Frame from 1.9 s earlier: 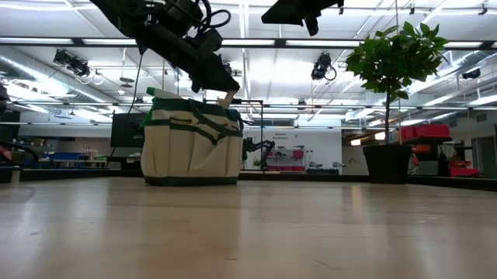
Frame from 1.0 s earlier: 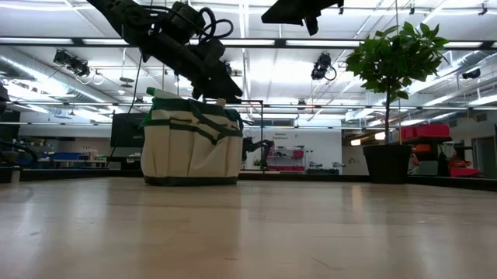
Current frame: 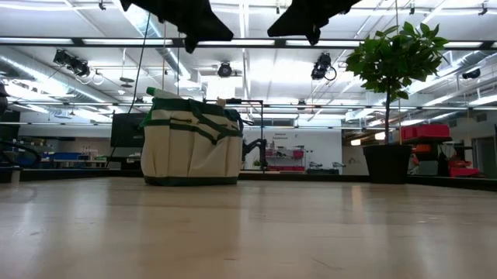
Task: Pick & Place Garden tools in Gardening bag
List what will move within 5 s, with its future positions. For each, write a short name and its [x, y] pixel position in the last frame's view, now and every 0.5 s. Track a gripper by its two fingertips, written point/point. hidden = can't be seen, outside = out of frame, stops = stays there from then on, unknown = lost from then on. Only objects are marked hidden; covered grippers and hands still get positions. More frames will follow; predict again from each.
robot's left gripper: [232, 39]/[233, 36] [214, 12]/[214, 11] outside outside stops
robot's right gripper: [267, 33]/[267, 33] [268, 24]/[268, 24] [309, 22]/[309, 22] [356, 46]/[356, 46] [381, 60]/[371, 66] [457, 56]/[407, 73] outside outside outside outside outside

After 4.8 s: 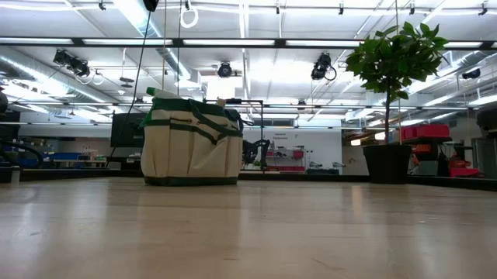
red and black gardening glove: hidden hidden hidden [438, 95] [340, 38] [308, 24] [293, 22] [278, 20] [276, 25] stops
robot's left gripper: outside outside outside outside outside outside outside outside outside outside/[247, 11] [264, 6]/[262, 25]
robot's right gripper: outside outside outside [463, 130]/[461, 130] [360, 71]/[359, 71] [305, 29]/[305, 30] [287, 28]/[288, 28] [286, 33]/[286, 34] [287, 37]/[287, 38] [289, 29]/[289, 30] [292, 27]/[292, 29]

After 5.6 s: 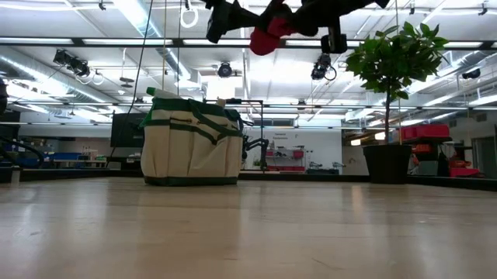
red and black gardening glove: [275, 26] [269, 19] [269, 29] [271, 33] [273, 36] [272, 38] [270, 39] [268, 35] [257, 30] [243, 24] [230, 21]
robot's left gripper: outside/[266, 22] outside/[267, 19] [275, 2]/[273, 30] [280, 11]/[278, 38] [280, 18]/[278, 31] [279, 22]/[279, 25] [277, 22]/[277, 25] [274, 18]/[274, 21] [254, 6]/[255, 8] outside [230, 4]/[231, 5]
robot's right gripper: [294, 17]/[294, 18] [287, 1]/[287, 3] [284, 8]/[284, 9] [285, 7]/[285, 8] [285, 6]/[285, 7] [284, 1]/[286, 13] outside/[290, 20] [300, 7]/[303, 26] outside/[307, 17] outside/[301, 14] [298, 5]/[298, 11]

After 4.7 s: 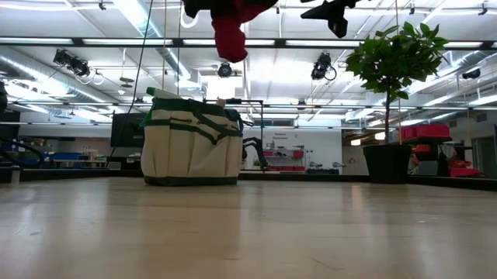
red and black gardening glove: [237, 22] [223, 17] [203, 4] [199, 3] [208, 31] [217, 64] [221, 83] [219, 88] [223, 92] [228, 95] [226, 98]
robot's left gripper: [235, 4]/[235, 5] [222, 3]/[222, 3] outside outside [205, 25]/[205, 25] [216, 63]/[216, 63] [218, 81]/[218, 81] [213, 88]/[212, 88] [213, 87]/[212, 89] [216, 84]/[218, 84] [212, 87]/[216, 85]
robot's right gripper: [300, 1]/[301, 15] [296, 3]/[296, 3] outside outside outside outside stops

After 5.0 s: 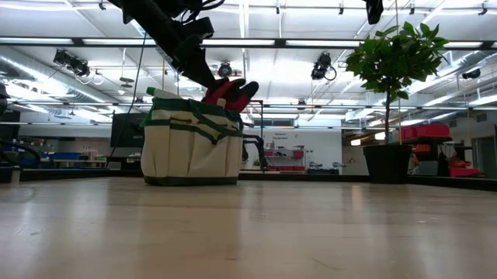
robot's left gripper: [212, 87]/[216, 85] [220, 60]/[225, 55] [228, 38]/[231, 32] [232, 14]/[232, 13] outside outside outside outside outside outside outside
robot's right gripper: outside outside outside outside outside [380, 21]/[380, 21] [390, 38]/[390, 38] [394, 60]/[394, 60] [391, 78]/[391, 78] stops

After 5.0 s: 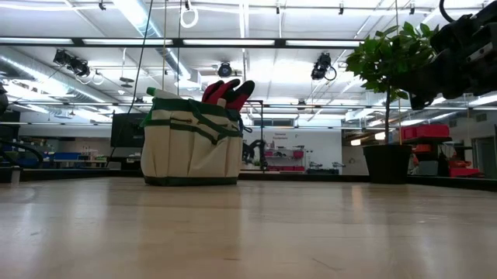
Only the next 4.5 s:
robot's left gripper: outside outside outside outside [130, 18]/[130, 18] [116, 25]/[115, 24] [120, 47]/[119, 47] [118, 60]/[117, 59] [120, 54]/[118, 53] [120, 53]/[118, 52]

